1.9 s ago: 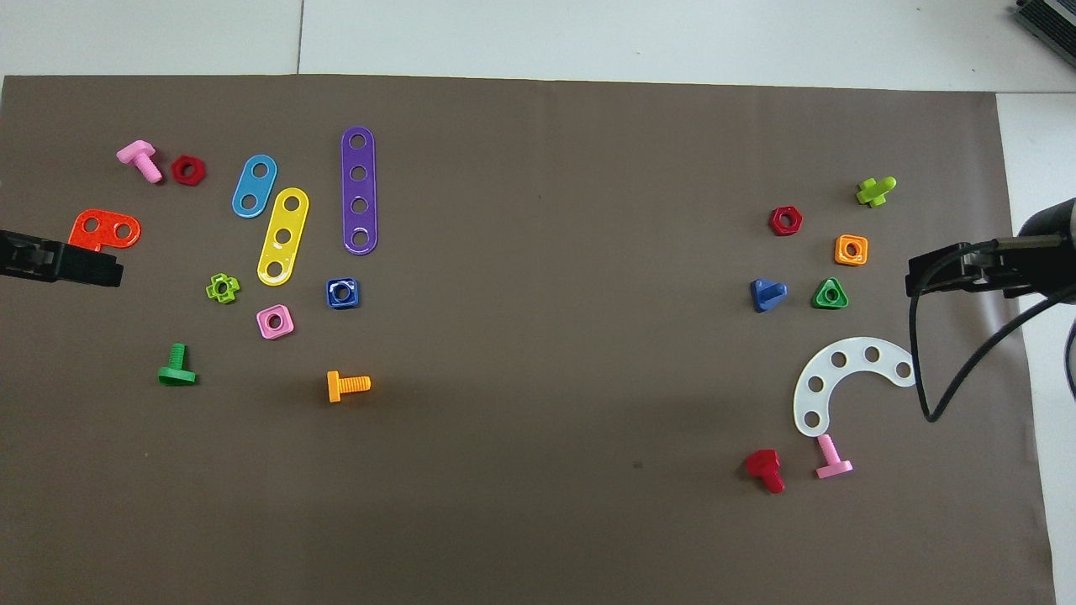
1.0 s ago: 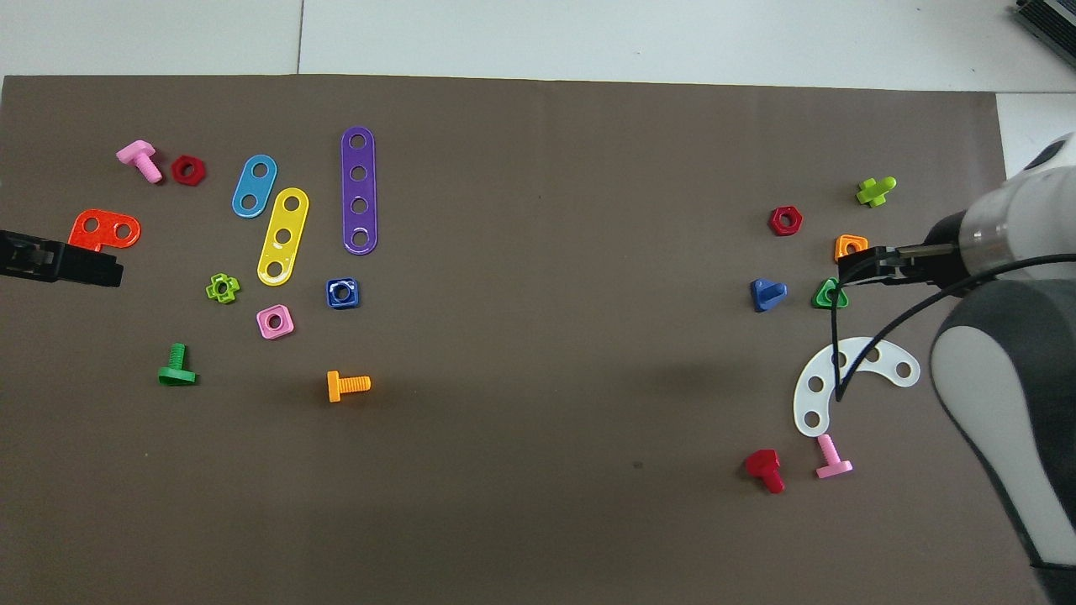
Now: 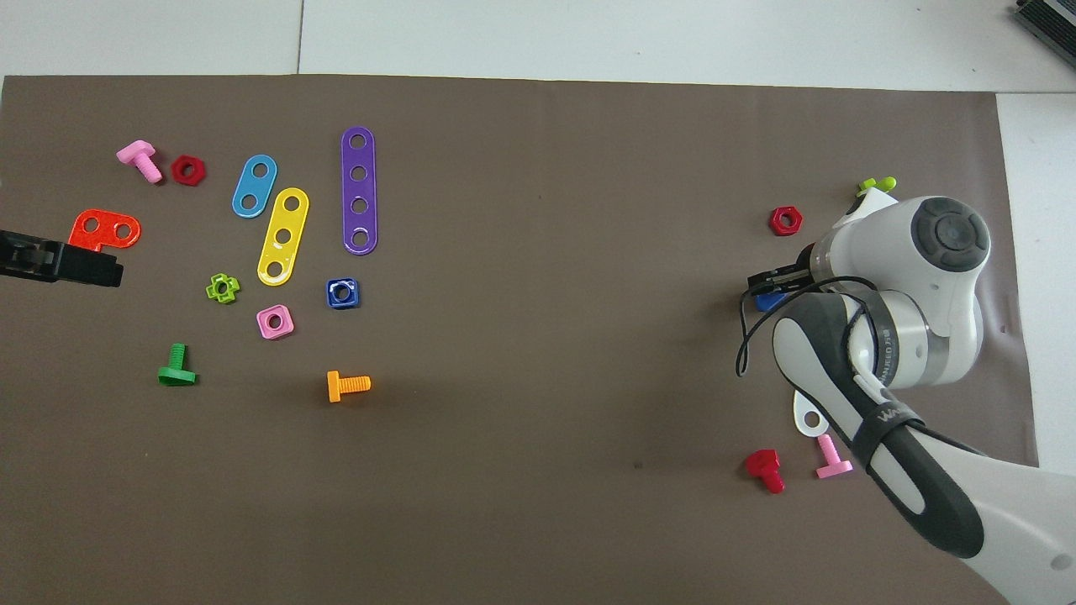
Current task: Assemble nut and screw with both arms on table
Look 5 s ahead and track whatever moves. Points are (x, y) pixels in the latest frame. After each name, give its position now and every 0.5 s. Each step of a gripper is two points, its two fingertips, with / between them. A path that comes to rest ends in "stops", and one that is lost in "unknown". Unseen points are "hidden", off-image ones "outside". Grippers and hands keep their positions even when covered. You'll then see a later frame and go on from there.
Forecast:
blue triangular-head screw: (768, 296) (768, 296) (768, 296) (768, 296) (768, 296) (768, 297) (768, 297) (765, 286) (724, 262) (619, 261) hidden
robot's right gripper: (809, 276)/(760, 285) (789, 283)/(760, 289) (782, 285)/(757, 290) (782, 289)/(756, 294) (782, 291)/(757, 296) (784, 288)/(758, 293) (782, 289)/(760, 293) (776, 286)/(764, 288) (751, 252)/(737, 252) (609, 259)/(595, 258) (518, 291)/(506, 289)

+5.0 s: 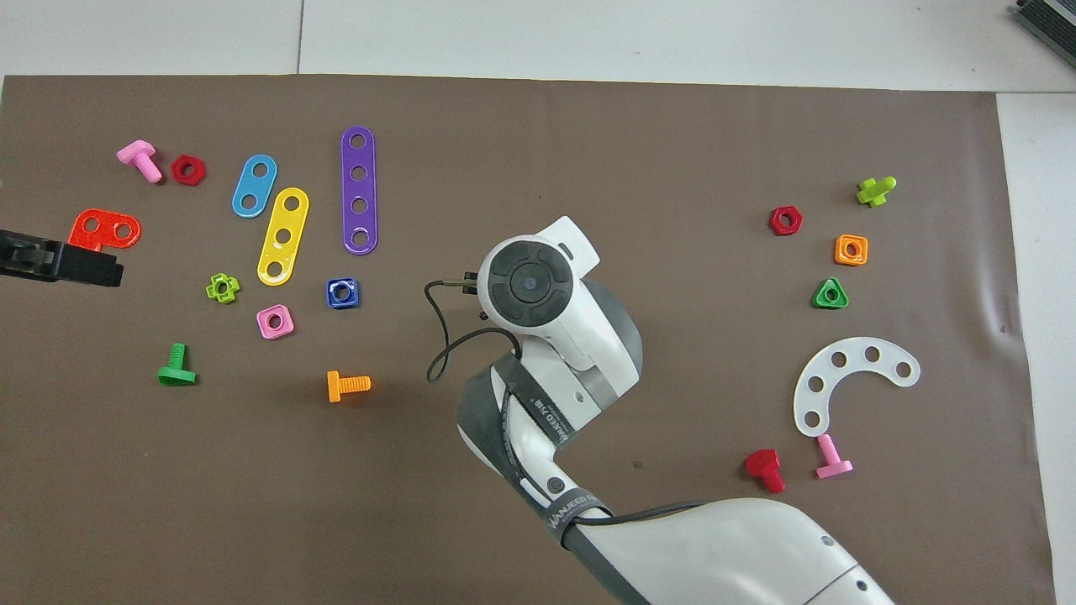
robot's left gripper: (107, 273)/(13, 260) (107, 273)/(13, 260) (107, 273)/(13, 260) (107, 273)/(13, 260) (112, 276)/(19, 264) (206, 267)/(120, 259) (318, 264)/(246, 265) (341, 268)/(277, 270) (360, 272)/(302, 275) (360, 281)/(309, 285) (352, 285)/(324, 286)
robot's right gripper: (521, 290)/(508, 288) (507, 295)/(495, 293) (522, 300)/(479, 292) (642, 230)/(574, 213) (854, 213)/(774, 201) (985, 266)/(897, 255) (1042, 279)/(951, 271) (1042, 274)/(947, 272) (1039, 272)/(944, 272) (1027, 278)/(935, 277) (1025, 292)/(934, 291)

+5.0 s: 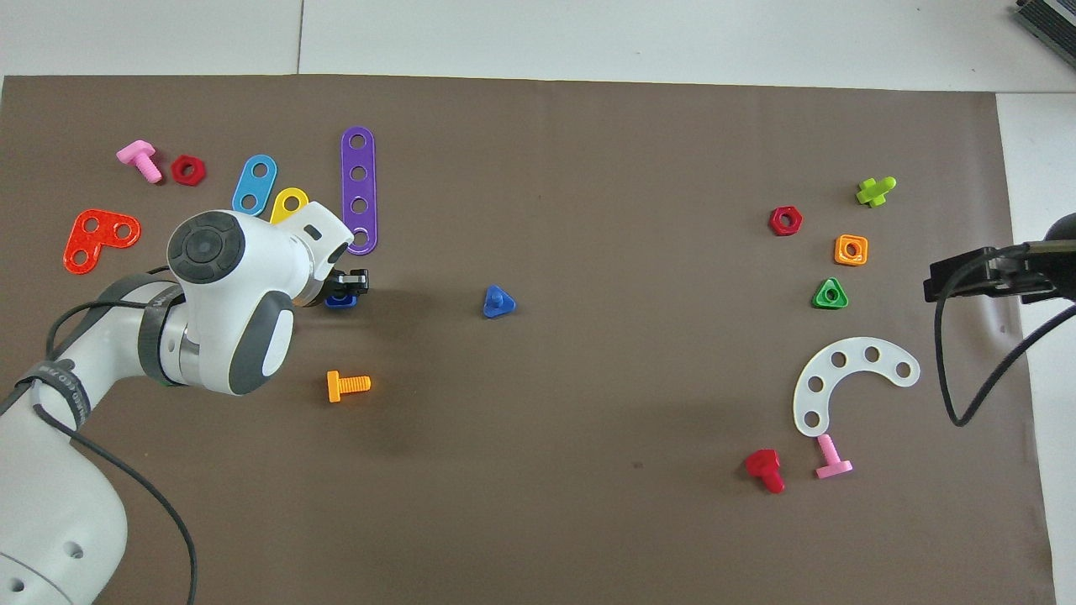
blue square nut: (341, 294) (335, 273) (388, 256) (437, 248) (466, 263) (482, 274) (491, 279) (497, 293) stops
robot's left gripper: (352, 285)/(324, 286) (343, 263)/(314, 264) (383, 224)/(352, 224) (447, 237)/(416, 238) (484, 258)/(453, 256) (488, 261)/(458, 260) (498, 267)/(468, 266) (505, 283)/(475, 280) (509, 287)/(480, 285) (518, 285)/(472, 281) (509, 267)/(447, 264)

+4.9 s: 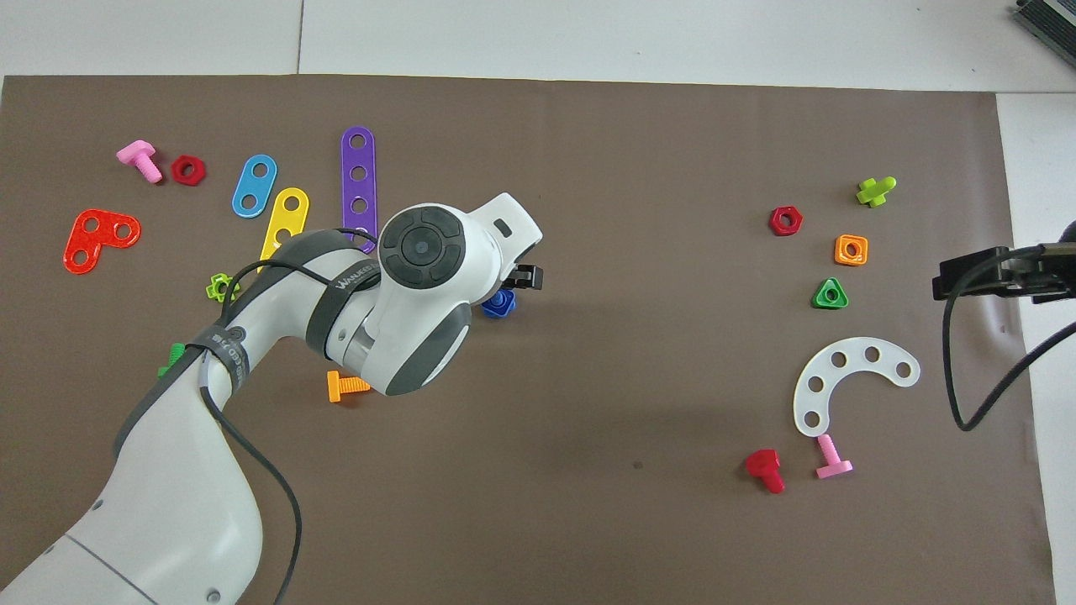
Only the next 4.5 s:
robot's left gripper: (518, 275)/(457, 271) (436, 259)/(369, 255) (347, 247)/(274, 240) (286, 241)/(209, 232) (227, 244)/(145, 235) (187, 256)/(99, 250) (151, 256)/(58, 251) (140, 257)/(46, 251) (140, 257)/(45, 251) (133, 268)/(38, 262)

